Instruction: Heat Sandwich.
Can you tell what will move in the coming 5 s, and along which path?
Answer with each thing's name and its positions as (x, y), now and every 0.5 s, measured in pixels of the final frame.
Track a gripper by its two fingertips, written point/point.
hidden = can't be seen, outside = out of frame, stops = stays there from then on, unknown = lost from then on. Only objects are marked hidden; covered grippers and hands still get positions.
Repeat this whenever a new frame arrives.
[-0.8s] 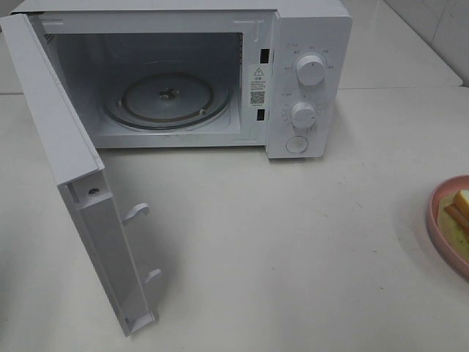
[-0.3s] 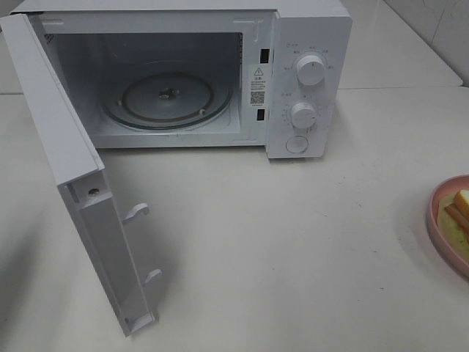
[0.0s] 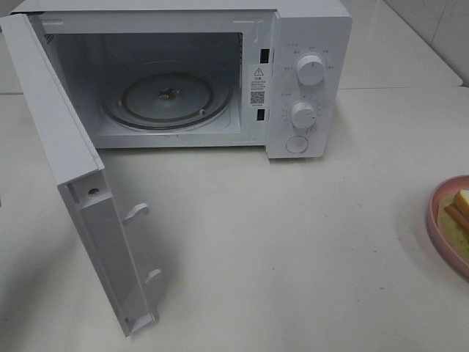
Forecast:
white microwave door: (76, 169) (101, 155) (118, 135) (136, 115) (149, 98) (150, 92) stops
black robot gripper: outside (81, 219)/(82, 156) (141, 190)/(132, 137) (202, 161)/(182, 118) (256, 136)/(226, 101) (272, 125)/(240, 95) (274, 132)/(243, 106) (255, 165)/(231, 134) (203, 208)/(201, 168) (137, 231)/(150, 192) outside

